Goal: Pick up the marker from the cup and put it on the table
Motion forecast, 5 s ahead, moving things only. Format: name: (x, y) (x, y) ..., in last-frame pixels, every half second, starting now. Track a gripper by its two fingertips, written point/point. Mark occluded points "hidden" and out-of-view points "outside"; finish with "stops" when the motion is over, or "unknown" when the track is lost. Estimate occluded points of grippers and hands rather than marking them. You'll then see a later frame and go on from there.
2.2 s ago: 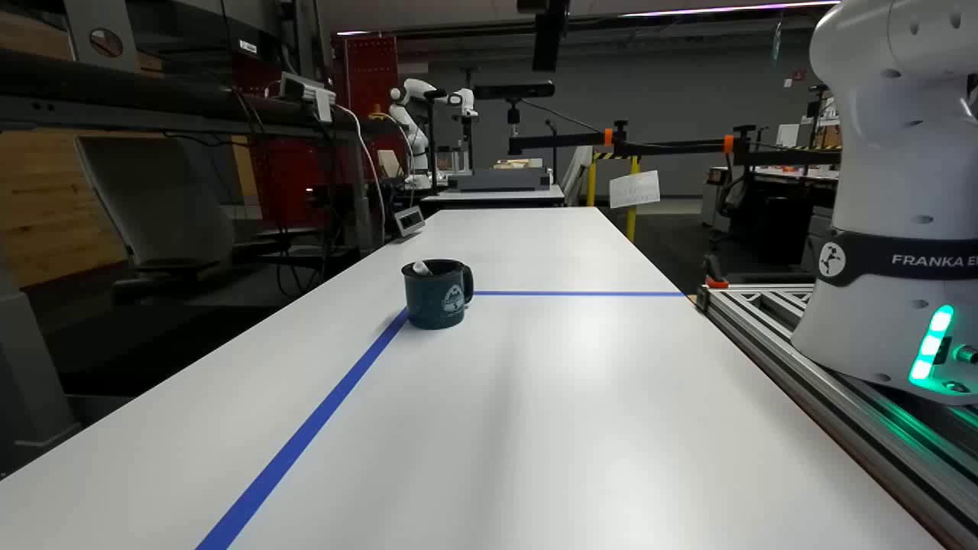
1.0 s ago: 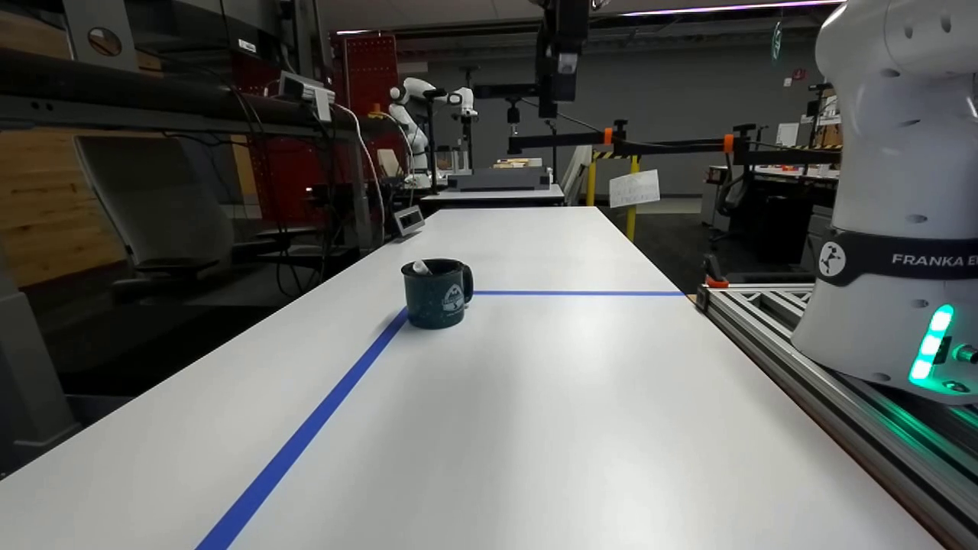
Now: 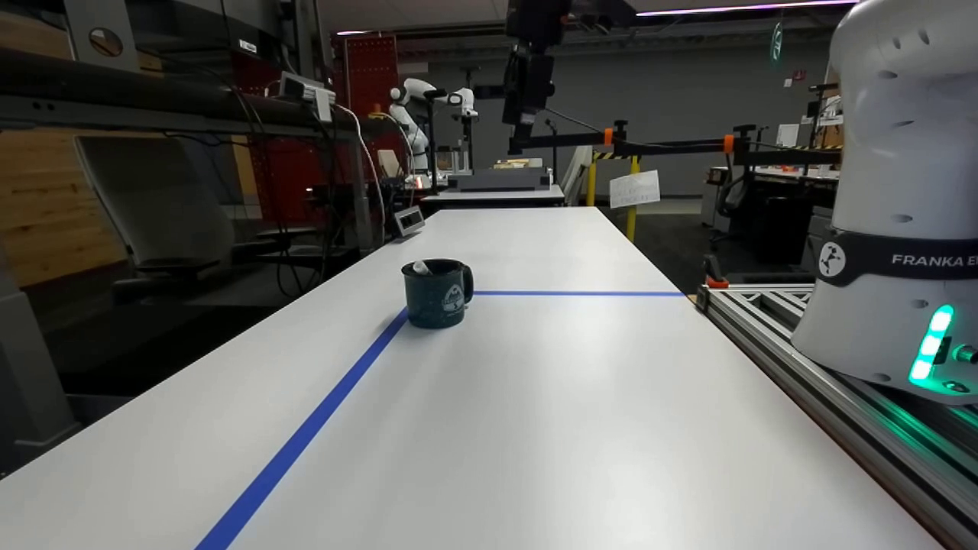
gripper: (507, 123)/(519, 141) (469, 138)/(486, 160) (446, 167)/(476, 185) (457, 195)/(495, 203) (438, 199)/(472, 211) (437, 227)/(474, 238) (426, 231)/(465, 245) (419, 236)/(457, 249) (417, 238)/(458, 251) (426, 250)/(458, 259) (430, 255)/(449, 261)

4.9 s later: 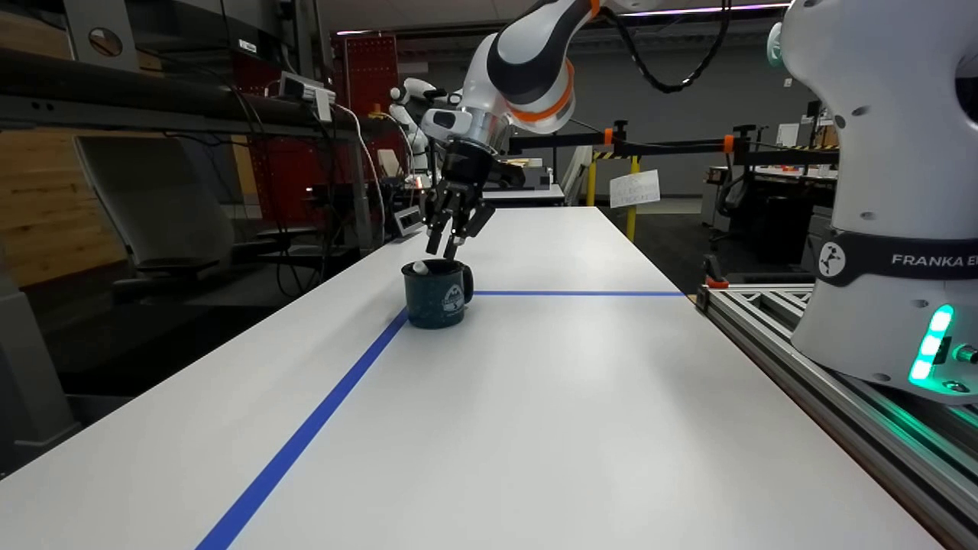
marker with white end: (429, 286) (429, 286) (429, 286) (428, 286) (424, 287) (416, 270) (410, 260) (410, 284) (408, 305) (402, 320) (395, 335)
gripper: (432, 256)/(448, 261) (424, 258)/(445, 264) (419, 266)/(439, 270) (411, 270)/(433, 273) (408, 275)/(425, 277) (405, 266)/(416, 267) (399, 231)/(411, 232) (402, 248)/(418, 248) (404, 323)/(420, 321) (393, 352)/(407, 348) (383, 365)/(421, 354)

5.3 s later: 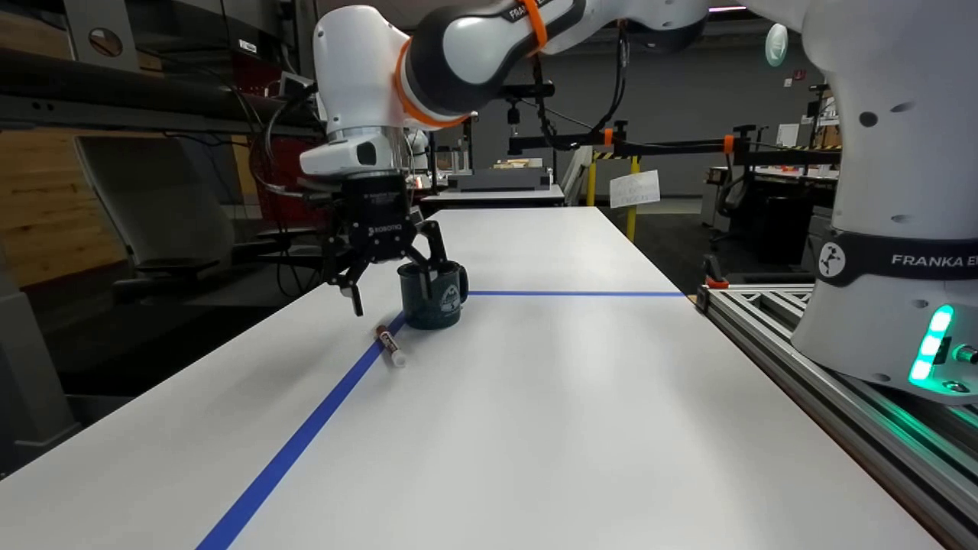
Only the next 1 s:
gripper: (365, 320)/(426, 305) (373, 280)/(432, 260) (375, 273)/(433, 251)

